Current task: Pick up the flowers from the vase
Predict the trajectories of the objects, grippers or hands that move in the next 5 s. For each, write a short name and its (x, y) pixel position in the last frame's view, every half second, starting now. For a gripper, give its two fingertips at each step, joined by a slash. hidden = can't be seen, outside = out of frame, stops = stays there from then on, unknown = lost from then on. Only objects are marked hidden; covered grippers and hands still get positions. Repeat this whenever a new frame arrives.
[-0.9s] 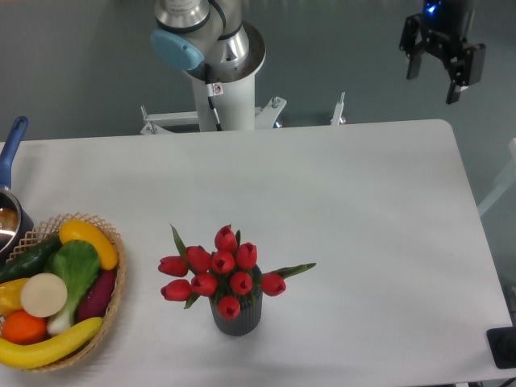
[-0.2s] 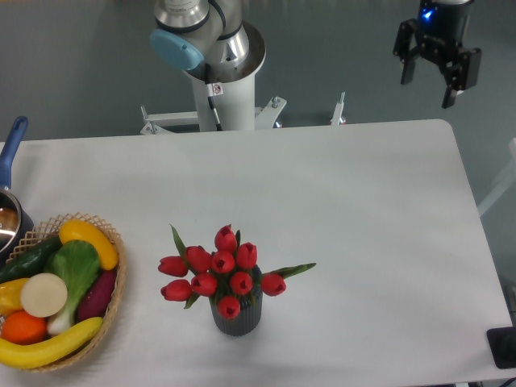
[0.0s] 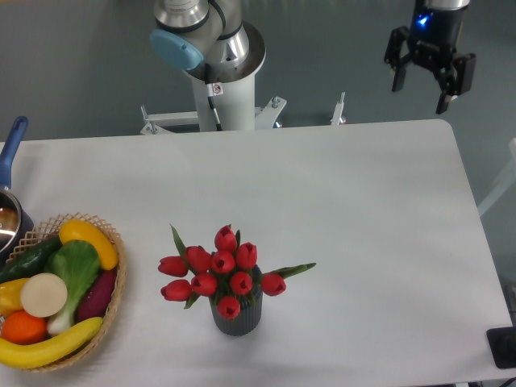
gripper: (436, 110)/(395, 90) (419, 127)/(371, 113) (380, 155)/(328, 136) (334, 184)/(285, 158) (322, 186)/(274, 158) (310, 190)/(264, 162) (294, 211)/(252, 182) (286, 249)/(245, 217) (279, 268)/(240, 234) (270, 282)/(232, 246) (263, 284)/(226, 248)

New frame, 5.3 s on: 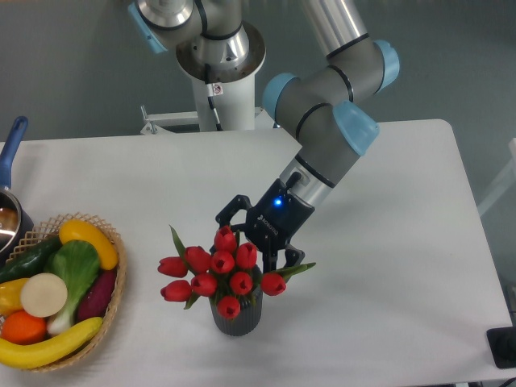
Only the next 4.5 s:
red tulip bouquet: (227, 273) (225, 273) (221, 271) (218, 269) (225, 258) (226, 248) (228, 239) (233, 227) (284, 215) (349, 203)
gripper: (251, 289)/(216, 251) (243, 291)/(211, 255) (235, 287)/(216, 265) (234, 285)/(216, 265) (244, 275)/(224, 256) (242, 266)/(220, 246) (240, 262)/(217, 241) (247, 250)/(220, 228) (255, 241)/(225, 219) (339, 232)/(307, 214)

